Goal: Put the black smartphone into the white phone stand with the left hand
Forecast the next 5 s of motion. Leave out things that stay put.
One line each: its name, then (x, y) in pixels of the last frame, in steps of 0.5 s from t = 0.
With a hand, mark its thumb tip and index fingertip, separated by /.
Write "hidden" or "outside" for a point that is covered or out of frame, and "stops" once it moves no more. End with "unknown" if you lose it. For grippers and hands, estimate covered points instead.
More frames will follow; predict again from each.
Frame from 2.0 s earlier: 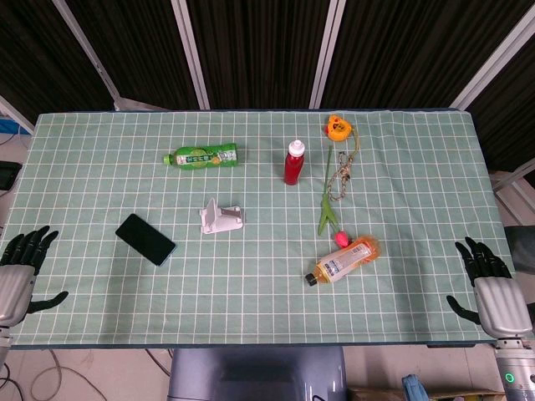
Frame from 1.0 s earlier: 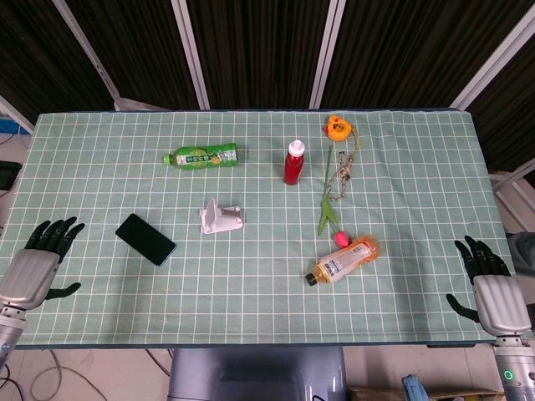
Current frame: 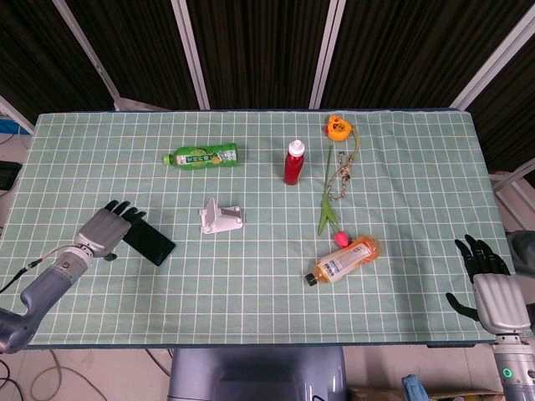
black smartphone: (145, 240) (145, 240) (145, 240) (145, 243) (145, 244) (145, 246) (146, 248) (149, 242) (155, 224) (181, 207) (202, 201)
left robot hand: (116, 256)/(145, 213) (127, 257)/(156, 217) (131, 259)/(161, 220) (134, 260)/(162, 222) (135, 260)/(163, 224) (136, 262)/(161, 227) (137, 262)/(160, 230) (141, 257)/(161, 224) (154, 241)/(165, 207) (185, 226)/(185, 194) (206, 221)/(203, 191)

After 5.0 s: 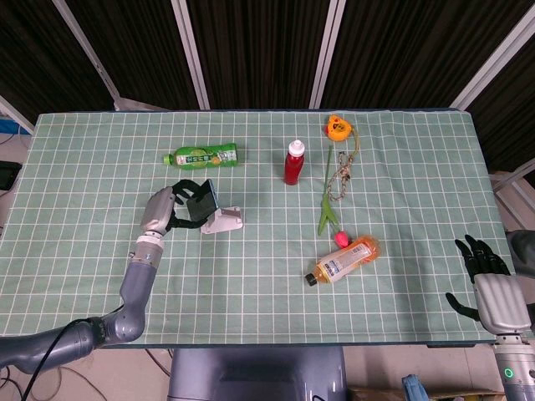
black smartphone: (202, 201) (210, 206) (213, 206) (213, 207) (212, 208) stops
left robot hand: (206, 221)/(203, 191) (213, 225)/(210, 195) (217, 225)/(214, 196) (217, 226)/(215, 197) (216, 226)/(213, 198) (214, 226)/(211, 198) (213, 227)/(211, 199) (212, 228)/(210, 198) (206, 228)/(200, 185) (188, 234)/(183, 184) (119, 261)/(118, 205)

